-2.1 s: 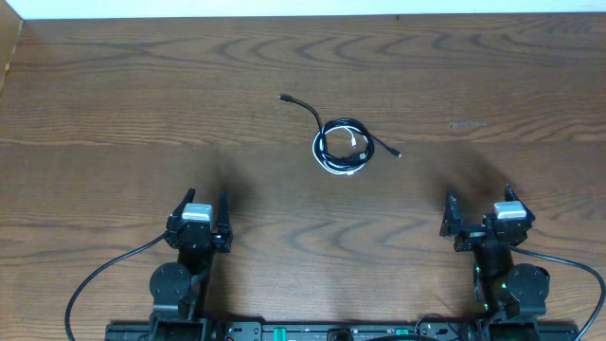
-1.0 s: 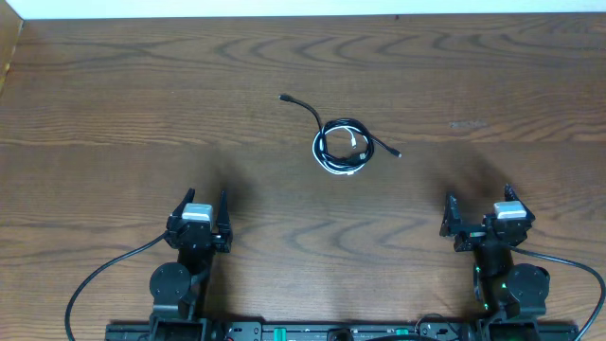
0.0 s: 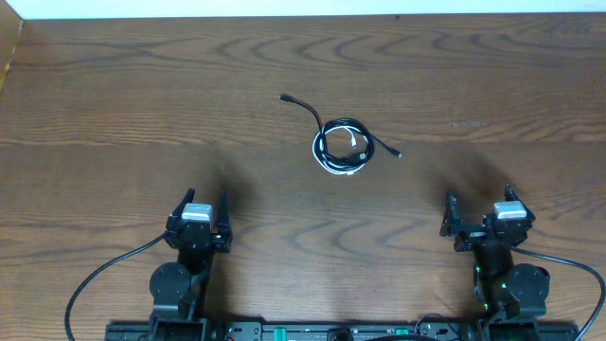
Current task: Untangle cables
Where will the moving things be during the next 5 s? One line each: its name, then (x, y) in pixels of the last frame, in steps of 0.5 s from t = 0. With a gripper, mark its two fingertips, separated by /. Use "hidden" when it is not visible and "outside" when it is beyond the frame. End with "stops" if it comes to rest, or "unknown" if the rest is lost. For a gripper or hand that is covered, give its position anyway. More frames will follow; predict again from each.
thick black cable: (337, 138) (337, 138) (337, 138) (337, 138) (337, 138) (337, 138) (337, 138) (339, 140) (346, 143) (347, 131) (347, 151)
thin black cable: (351, 144) (351, 144) (351, 144) (351, 144) (351, 144) (351, 144) (351, 144) (352, 146) (355, 152) (351, 145) (342, 166)
robot's left gripper: (195, 192)/(224, 195) (197, 193)/(225, 196) (200, 183)/(228, 188) (213, 152)/(241, 159) (236, 124)/(261, 130) (277, 116)/(296, 122) (290, 126)/(304, 122) (315, 155)/(327, 150) (325, 155)/(327, 154) (329, 128)/(330, 128) (338, 145)/(339, 145)
robot's right gripper: (448, 192)/(502, 188) (448, 192)/(501, 188) (442, 194)/(495, 186) (438, 180)/(491, 166) (417, 146)/(463, 128) (393, 140)/(423, 121) (407, 139)/(435, 134) (411, 140)/(440, 138) (410, 142)/(441, 140) (412, 141)/(440, 139) (415, 137)/(439, 140)

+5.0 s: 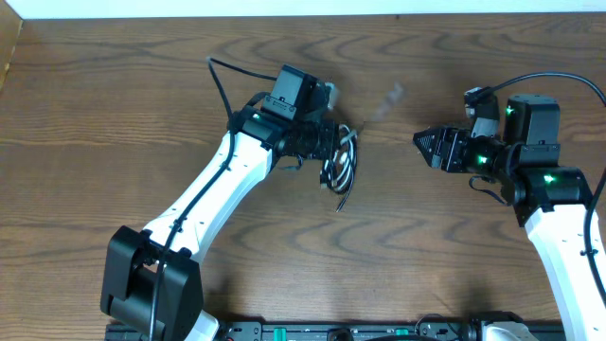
white cable: (341, 159) (352, 160) (352, 150) (352, 140) (357, 138) (362, 137) (365, 135) (365, 135) (364, 133) (362, 131) (371, 136)
thick black cable: (347, 151) (359, 159) (357, 149) (356, 140) (360, 139) (365, 139) (367, 138) (367, 138) (363, 138) (358, 137) (365, 140)
thin black cable: (342, 166) (350, 169) (350, 158) (349, 147) (357, 145) (365, 143) (369, 143) (367, 146) (366, 148) (365, 150) (372, 157)
robot's left gripper: (338, 145)/(339, 145) (352, 148)/(353, 148) (356, 137)/(357, 137) (362, 128)/(363, 128) (367, 114)/(368, 114) (337, 110)/(338, 110) (331, 141)/(332, 141) (356, 141)/(357, 141) (365, 126)/(366, 126) (366, 123)/(367, 124) (371, 123)/(372, 124)
robot's right gripper: (415, 137)/(439, 140) (405, 140)/(423, 144) (380, 138)/(396, 144) (360, 126)/(374, 134) (355, 114)/(368, 123) (376, 132)/(376, 132) (382, 133)/(382, 133) (374, 131)/(374, 131) (362, 134)/(362, 134) (347, 128)/(355, 131) (349, 116)/(365, 126)

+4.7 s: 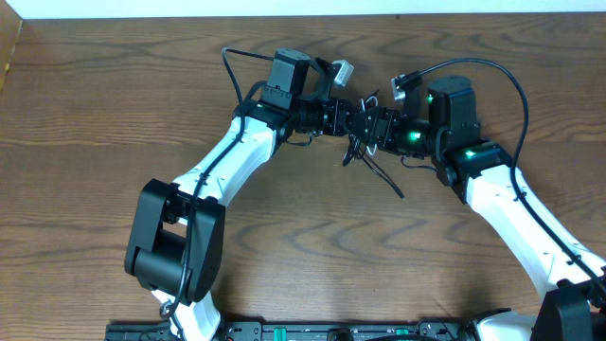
white cable: (364, 129) (376, 141) (375, 139) (373, 136) (365, 136) (361, 138) (354, 145) (344, 154) (333, 165) (329, 168) (331, 162)
thick black cable: (359, 134) (369, 144) (372, 141) (372, 139) (363, 140) (360, 141) (354, 145) (343, 153) (331, 163) (325, 167) (323, 164)
thin black cable: (366, 151) (375, 161) (375, 160) (372, 160) (359, 159) (358, 160) (354, 164) (344, 169) (333, 178) (327, 182) (325, 180)
robot's left gripper: (368, 120)/(369, 120) (379, 130)/(380, 131) (380, 132)/(381, 132) (382, 127)/(383, 127) (381, 121)/(382, 121) (376, 120)/(378, 119) (369, 123)/(370, 122) (354, 139)/(355, 138) (349, 146)/(350, 145) (349, 163)/(350, 163) (336, 149)/(337, 149)
robot's right gripper: (345, 123)/(358, 129) (369, 105)/(385, 117) (395, 136)/(414, 149) (368, 147)/(387, 148) (358, 149)/(375, 146) (370, 152)/(388, 149) (362, 150)/(376, 144) (370, 150)/(386, 148) (356, 159)/(372, 155) (366, 160)/(389, 149) (366, 161)/(372, 157)

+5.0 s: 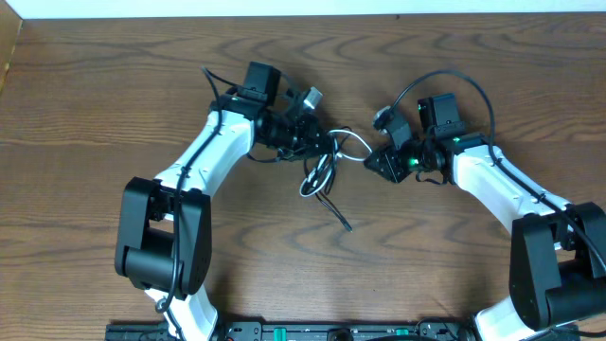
white cable: (331, 162) (333, 159) (336, 157) (337, 157) (336, 158) (336, 158) (334, 156) (332, 148) (333, 137) (333, 143) (329, 161)
thick black cable: (323, 164) (326, 163) (335, 159) (339, 158) (339, 159) (339, 159) (337, 156) (333, 142) (328, 118) (324, 111) (318, 114)
thin black cable: (325, 180) (325, 180) (335, 175) (341, 172) (343, 170) (344, 170) (343, 168) (335, 162) (325, 156) (324, 158) (321, 165)
robot's left gripper: (336, 149)/(337, 149) (336, 149)/(337, 148) (346, 147)/(347, 146) (321, 149)/(338, 140) (306, 162)/(329, 156) (330, 150)/(346, 145) (335, 158)/(337, 158) (333, 119)/(335, 119) (327, 96)/(329, 96) (329, 54)/(331, 54) outside
robot's right gripper: (366, 161)/(372, 157) (362, 143)/(374, 138) (366, 142)/(367, 142) (367, 144)/(367, 144) (378, 155)/(378, 155) (379, 156)/(379, 156) (380, 158)/(380, 158) (380, 157)/(381, 157) (380, 132)/(384, 131) (368, 139)/(374, 138) (367, 139)/(375, 137)

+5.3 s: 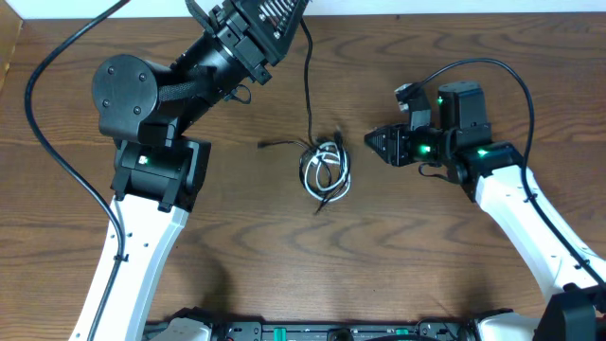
white cable: (327, 171) (321, 180) (317, 188) (311, 186) (313, 185) (340, 179) (357, 178) (330, 185) (305, 184) stops
thick black cable: (314, 116) (313, 122) (310, 128) (299, 125) (290, 116) (277, 107) (256, 108) (235, 124) (234, 142) (235, 157) (237, 170)
thin black cable: (319, 169) (317, 174) (315, 177) (310, 172) (320, 179) (352, 182) (371, 178) (350, 173) (327, 169) stops
robot's left gripper: outside outside outside outside outside outside outside outside (174, 36)/(174, 35) (172, 118)/(173, 117) (142, 46)/(143, 45)
robot's right gripper: (365, 139)/(374, 137) (344, 155)/(356, 154) (338, 168)/(359, 176) (321, 185)/(342, 192) (327, 184)/(341, 189) (379, 173)/(390, 180) (421, 167)/(433, 175) (446, 164)/(459, 174) (388, 142)/(402, 143) (317, 150)/(333, 143) (307, 171)/(323, 165)

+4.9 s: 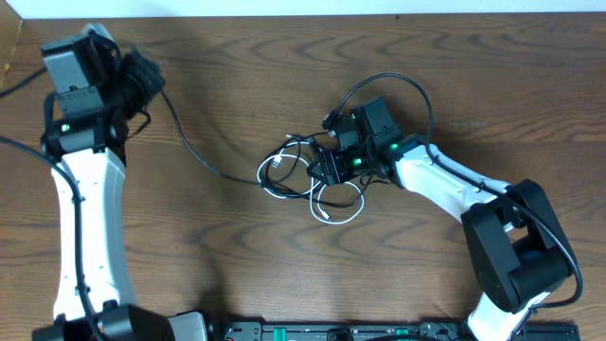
white cable: (305, 183) (305, 182) (309, 176) (326, 161) (353, 148) (348, 126) (359, 116) (369, 106) (385, 99) (409, 99) (461, 90)
thick black cable: (237, 169) (237, 175) (241, 180) (254, 179) (278, 159) (278, 159) (293, 158) (308, 158) (316, 162) (312, 172) (303, 180)
thin black cable: (324, 171) (323, 171) (326, 169) (343, 157) (380, 138) (368, 153) (383, 148) (398, 143) (407, 143) (407, 152) (407, 152)
robot's left gripper: (153, 63)/(154, 62) (121, 87)/(122, 85) (127, 156)/(150, 126) (134, 160)/(166, 124) (199, 134)/(237, 117) (235, 113)/(273, 106) (285, 149)/(310, 136) (324, 136)/(347, 123) (329, 123)/(351, 114) (302, 109)/(323, 104) (270, 128)/(292, 117)
robot's right gripper: (308, 171)/(325, 165) (298, 177)/(306, 173) (299, 169)/(299, 169) (339, 110)/(339, 110) (359, 90)/(359, 90) (375, 68)/(375, 68) (387, 64)/(387, 64) (381, 57)/(381, 57) (425, 12)/(425, 12) (450, 24)/(450, 24) outside

